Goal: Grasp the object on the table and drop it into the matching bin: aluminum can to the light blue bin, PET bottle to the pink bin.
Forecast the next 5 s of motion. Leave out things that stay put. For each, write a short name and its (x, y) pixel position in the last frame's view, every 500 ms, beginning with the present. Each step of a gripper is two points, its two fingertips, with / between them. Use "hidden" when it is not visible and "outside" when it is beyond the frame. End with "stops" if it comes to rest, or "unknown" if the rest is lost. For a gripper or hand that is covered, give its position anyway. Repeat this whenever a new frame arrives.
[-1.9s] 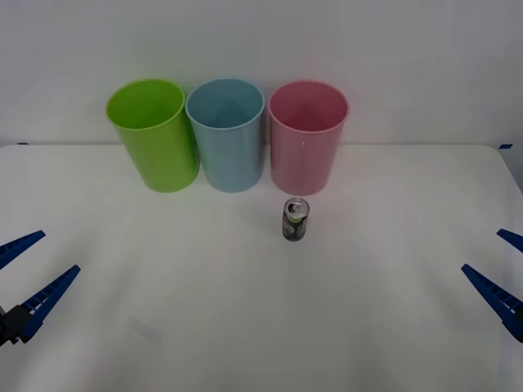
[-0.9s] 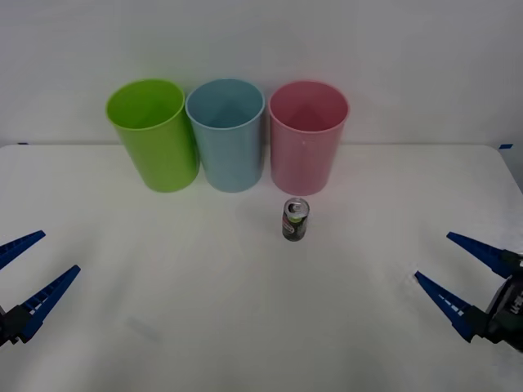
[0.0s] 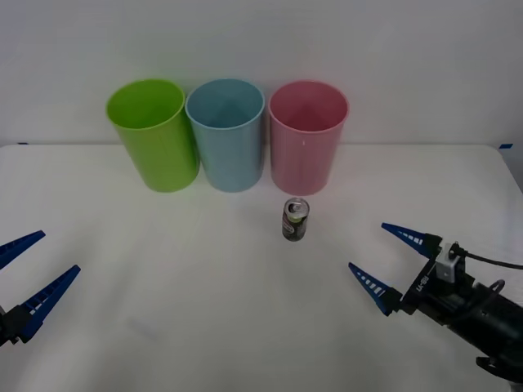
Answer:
black aluminum can: (295, 219) (295, 219) (295, 219) (295, 219) (295, 219) (295, 219) (296, 219) (296, 219) (297, 215) (297, 202) (297, 189)
robot's right gripper: (351, 262)/(381, 226) (320, 252)/(349, 219) (301, 246)/(330, 215) (290, 239)/(320, 209) (280, 234)/(308, 205) (271, 230)/(300, 201) (277, 224)/(295, 205) (284, 215)/(286, 213) (286, 210)/(288, 208) (287, 198)/(290, 196) (285, 184)/(288, 181)

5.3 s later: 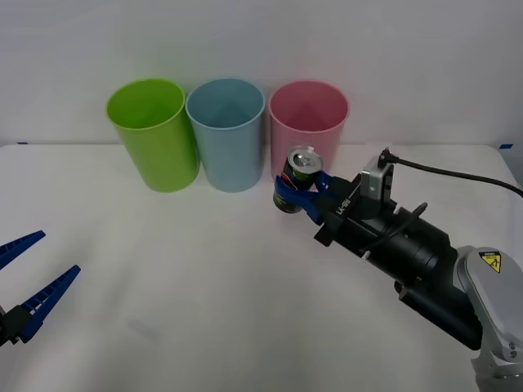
black aluminum can: (297, 180) (277, 132) (261, 97) (247, 66) (241, 60) (236, 66) (230, 69) (228, 69) hidden hidden hidden
robot's right gripper: (280, 166)/(282, 163) (259, 119)/(262, 117) (231, 74)/(233, 72) (219, 53)/(222, 51) (231, 50)/(234, 49) (221, 61)/(224, 59) (218, 62)/(223, 60) (198, 73)/(232, 51) (195, 85)/(233, 60) (197, 104)/(236, 74) (256, 143)/(294, 102)

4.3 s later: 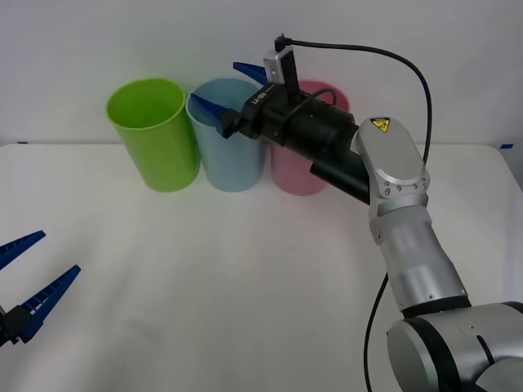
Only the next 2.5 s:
robot's right gripper: (193, 96)/(232, 68) (232, 126)/(270, 90) (305, 185)/(340, 143) (360, 228)/(394, 194) (401, 269)/(432, 235) (432, 292)/(462, 254)

